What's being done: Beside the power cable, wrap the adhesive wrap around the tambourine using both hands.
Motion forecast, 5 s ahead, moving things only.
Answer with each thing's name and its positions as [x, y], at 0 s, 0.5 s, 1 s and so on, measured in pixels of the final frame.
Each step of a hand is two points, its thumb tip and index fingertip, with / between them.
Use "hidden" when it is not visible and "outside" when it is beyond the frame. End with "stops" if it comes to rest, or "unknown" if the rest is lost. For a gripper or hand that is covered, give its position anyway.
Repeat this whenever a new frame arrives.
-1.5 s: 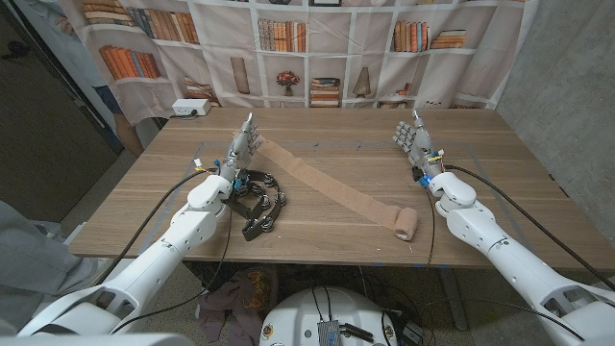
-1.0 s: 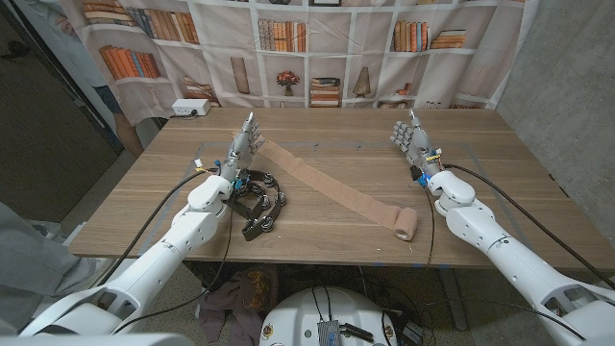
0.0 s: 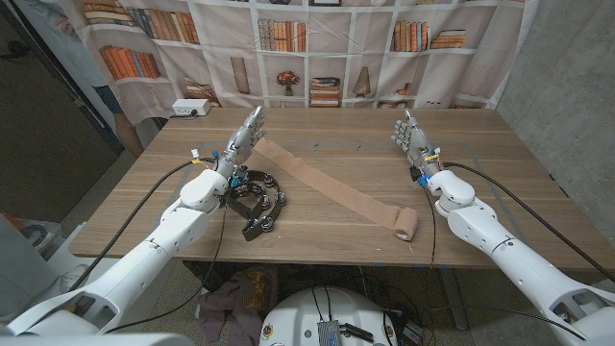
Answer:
left robot hand: [260, 107]/[263, 113] [262, 113]/[261, 113] [264, 120]/[258, 113] [264, 125]/[254, 114] [260, 129]/[248, 116] [256, 132]/[243, 117] [251, 135]/[240, 122] [248, 138]/[238, 127] [246, 143]/[236, 131] [244, 147]/[234, 136] [241, 151]/[231, 138]

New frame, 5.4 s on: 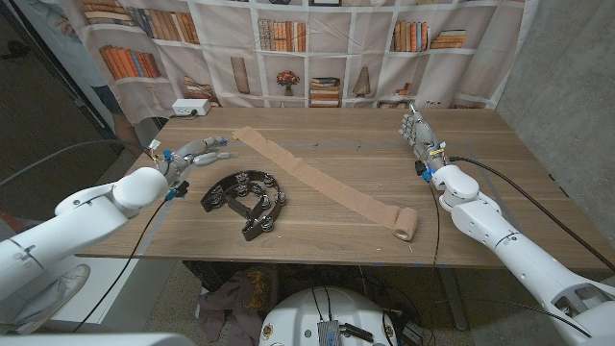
left robot hand: [238, 155]/[228, 140] [236, 159]/[227, 144] [235, 164]/[227, 154] [235, 169]/[229, 161] [234, 174]/[228, 163] [233, 176]/[224, 164] [234, 179]/[225, 169] [233, 181]/[225, 172] [233, 183]/[225, 174] stops

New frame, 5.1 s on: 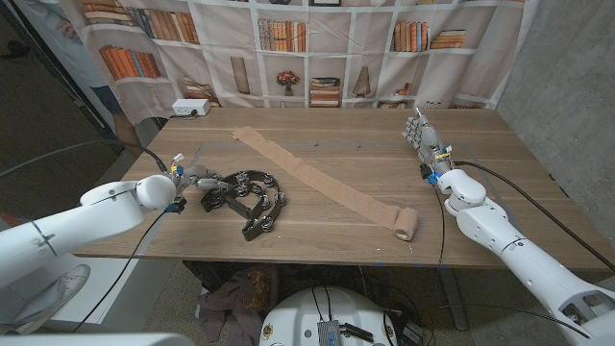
black tambourine: [247, 200] [247, 200] [247, 200] [248, 203] [233, 218] [249, 211] [265, 202] [271, 191] [272, 183] [275, 177] [279, 171]
left robot hand: [232, 185]/[224, 178] [231, 185]/[224, 178] [231, 185]/[224, 178] [228, 192]/[224, 180] [225, 194]/[228, 182] [231, 193]/[233, 181] [243, 189]/[241, 178] [248, 182]/[245, 171] [250, 176]/[247, 166] [254, 172]/[250, 162] [258, 167]/[253, 157]
right robot hand: [416, 108]/[409, 119] [419, 108]/[411, 119] [420, 108]/[411, 118] [421, 105]/[412, 116] [424, 103]/[414, 114] [426, 103]/[417, 114] [428, 103]/[419, 114] [428, 103]/[418, 114] [425, 103]/[416, 114] [420, 102]/[410, 114] [417, 102]/[408, 114]

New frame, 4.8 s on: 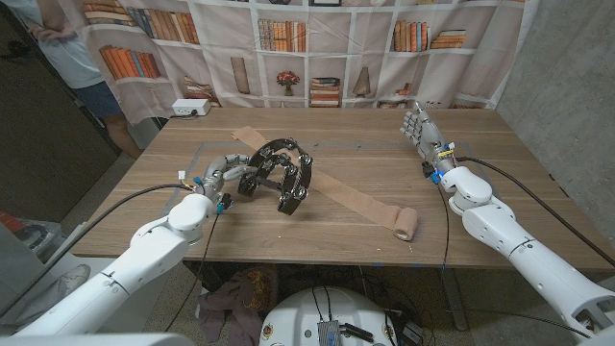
black tambourine: [278, 173] [282, 167] [283, 163] [283, 160] [283, 159] [283, 157] stops
left robot hand: [257, 169]/[252, 160] [260, 164]/[255, 154] [262, 159]/[257, 150] [262, 157]/[258, 148] [262, 157]/[258, 147] [261, 155]/[258, 146] [261, 154]/[258, 145] [262, 154]/[258, 145] stops
right robot hand: [416, 101]/[407, 113] [417, 103]/[408, 115] [416, 105]/[407, 116] [409, 109]/[404, 118] [402, 114]/[399, 121] [397, 120]/[397, 129] [393, 126]/[394, 135] [390, 131]/[396, 140] [390, 138]/[398, 142] [390, 147]/[400, 142] [391, 155]/[403, 147]

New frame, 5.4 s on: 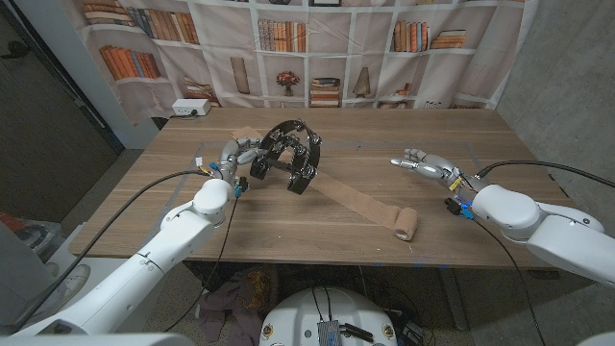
right robot hand: [391, 161]/[406, 151] [393, 170]/[410, 156] [394, 177]/[412, 160] [395, 184]/[415, 164] [393, 192]/[414, 169] [390, 200]/[411, 175] [387, 209]/[408, 180] [388, 216]/[408, 183] [390, 222]/[409, 186] [392, 227]/[410, 190] [394, 232]/[411, 194]

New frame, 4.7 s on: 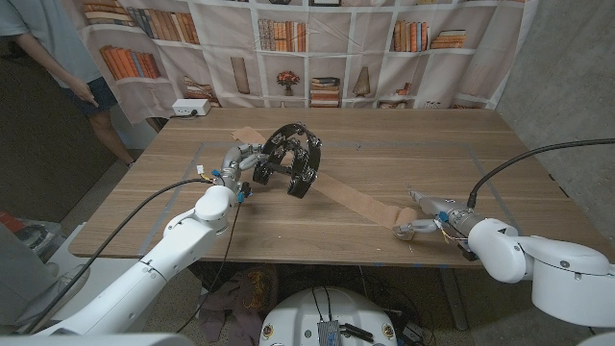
black tambourine: [289, 159] [289, 158] [289, 156] [289, 156] [287, 157] [287, 158] [287, 157] [288, 156] [290, 151] [292, 147] [293, 142]
beige adhesive wrap: [333, 186] [333, 186] [333, 186] [334, 186] [334, 186] [334, 185] [335, 180] [334, 175] stops
left robot hand: [268, 157]/[265, 147] [268, 155]/[265, 146] [267, 153]/[264, 143] [267, 153]/[264, 143] [266, 154]/[263, 144] [266, 155]/[263, 145] [266, 154]/[263, 144] [268, 153]/[264, 143] [269, 148]/[265, 139] [270, 144]/[266, 134] [271, 139]/[266, 130]
right robot hand: [393, 230]/[410, 191] [395, 234]/[412, 195] [397, 235]/[413, 197] [398, 234]/[410, 200] [397, 234]/[407, 202] [396, 227]/[408, 196] [395, 209]/[407, 178] [392, 194]/[406, 163] [389, 193]/[403, 162] [387, 191]/[400, 161] [384, 189]/[397, 160]

